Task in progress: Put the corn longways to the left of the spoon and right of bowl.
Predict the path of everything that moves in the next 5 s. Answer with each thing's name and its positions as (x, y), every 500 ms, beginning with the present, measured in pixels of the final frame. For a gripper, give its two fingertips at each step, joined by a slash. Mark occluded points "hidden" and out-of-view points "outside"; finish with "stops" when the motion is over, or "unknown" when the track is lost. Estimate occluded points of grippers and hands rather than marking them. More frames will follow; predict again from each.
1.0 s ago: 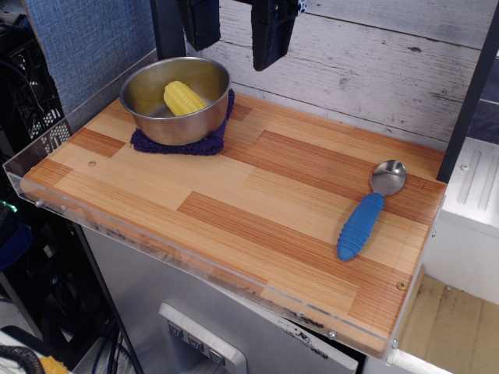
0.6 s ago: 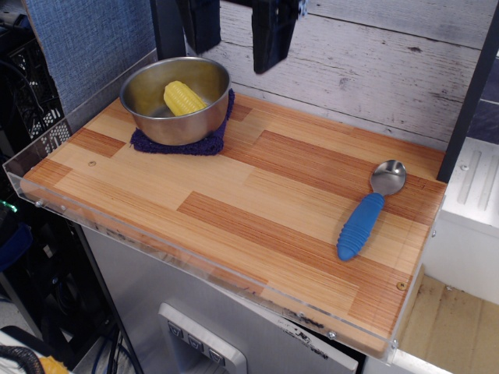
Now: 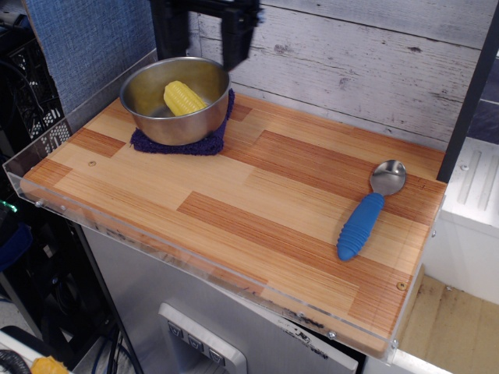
yellow toy corn: (186, 101) (186, 101) (186, 101) (186, 101) (189, 97) (189, 95) (188, 96) (187, 96) (186, 97) (188, 88) (190, 79)
steel bowl: (175, 100) (175, 100) (175, 100) (175, 101) (178, 99) (179, 97) (179, 97) (179, 97) (180, 97) (184, 101) (187, 105)
black robot gripper: (173, 59)/(232, 69) (157, 62)/(210, 73) (135, 80)/(184, 90) (135, 104)/(181, 111) (142, 103)/(188, 107) (145, 100)/(193, 103) (155, 91)/(204, 93) (169, 89)/(217, 91) (172, 93)/(219, 97) (172, 92)/(216, 95) (171, 90)/(214, 93)

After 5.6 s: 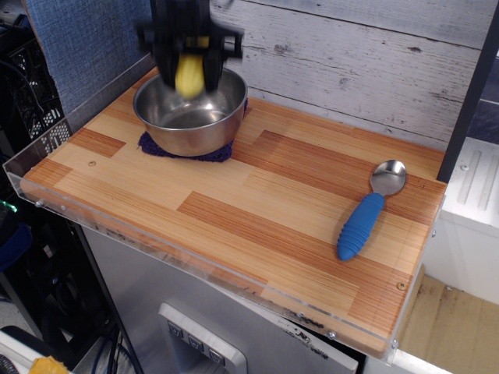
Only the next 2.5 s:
yellow toy corn: (192, 68) (278, 53) (373, 131) (358, 149) (344, 167) (330, 186)
black robot gripper: (171, 87)/(211, 91) (253, 75)/(297, 81) (343, 153)/(389, 162) (327, 166)/(377, 176) (311, 179)/(365, 191) (296, 192)/(353, 205)

